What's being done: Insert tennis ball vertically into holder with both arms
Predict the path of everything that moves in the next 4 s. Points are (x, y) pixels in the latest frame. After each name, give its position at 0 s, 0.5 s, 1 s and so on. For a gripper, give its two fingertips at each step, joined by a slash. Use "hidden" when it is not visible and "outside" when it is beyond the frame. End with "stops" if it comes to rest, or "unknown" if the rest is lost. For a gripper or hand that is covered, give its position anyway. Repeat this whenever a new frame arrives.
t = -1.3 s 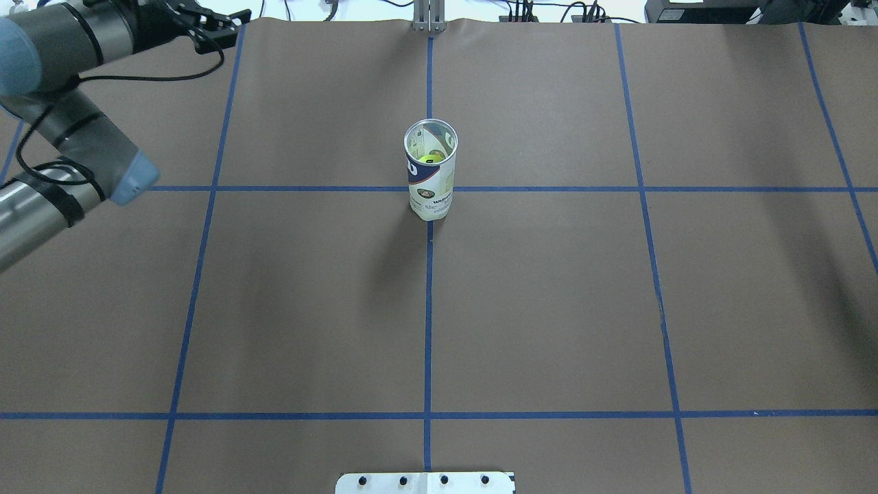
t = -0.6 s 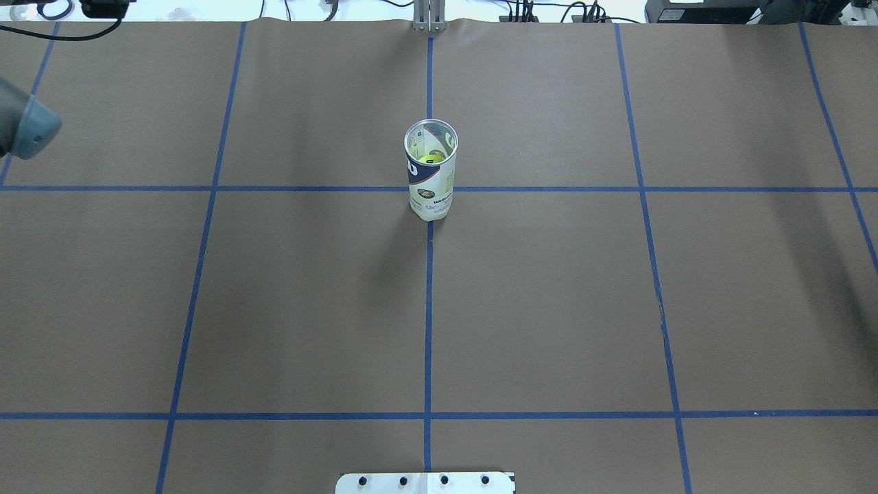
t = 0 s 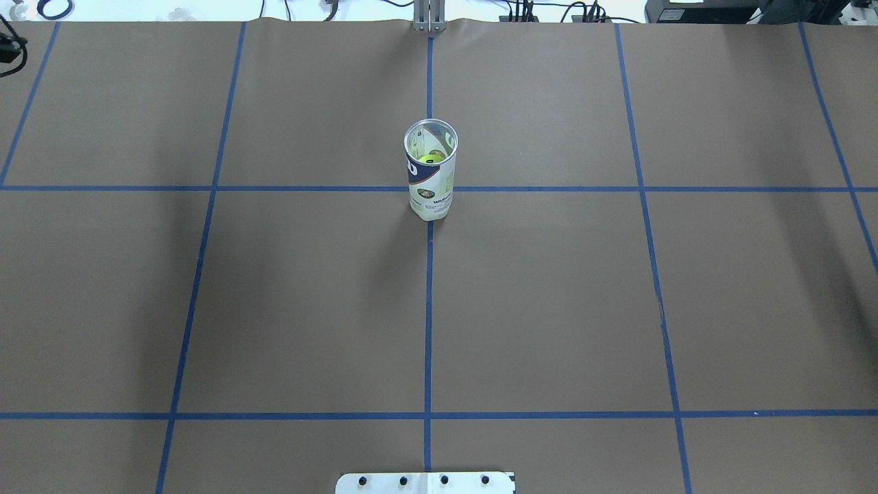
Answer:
robot's left gripper: outside/(21, 43) outside outside outside outside stops

